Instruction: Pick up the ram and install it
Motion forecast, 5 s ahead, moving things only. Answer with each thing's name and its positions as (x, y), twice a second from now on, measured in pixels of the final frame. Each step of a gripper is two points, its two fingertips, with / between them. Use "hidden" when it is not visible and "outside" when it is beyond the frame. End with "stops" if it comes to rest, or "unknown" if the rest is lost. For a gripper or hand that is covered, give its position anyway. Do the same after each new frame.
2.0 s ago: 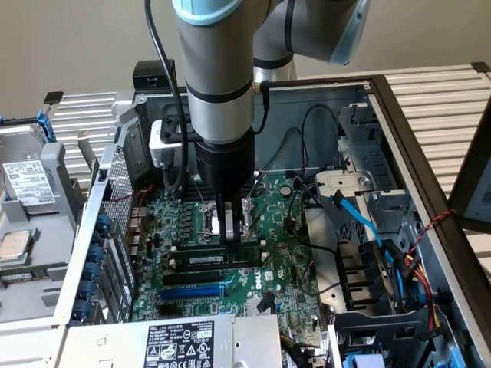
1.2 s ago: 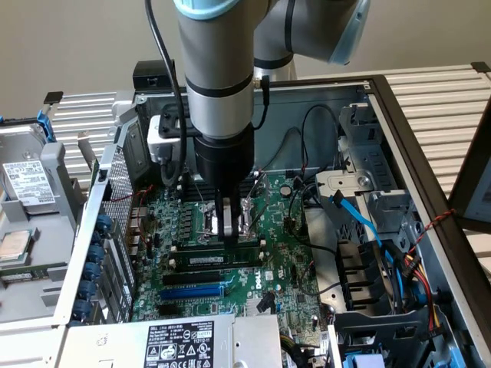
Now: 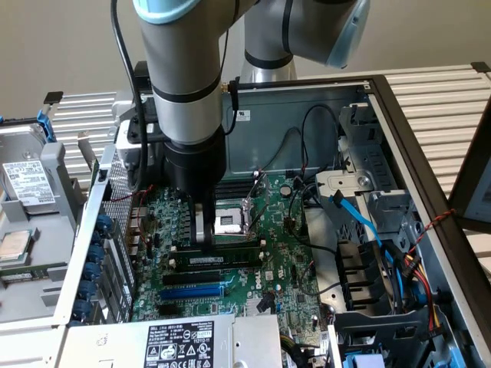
black robot gripper: (207, 252)/(207, 249) (207, 255)/(207, 252) (208, 256)/(208, 253) (214, 252)/(214, 249) (220, 249)/(220, 246) (226, 245)/(226, 242) stops

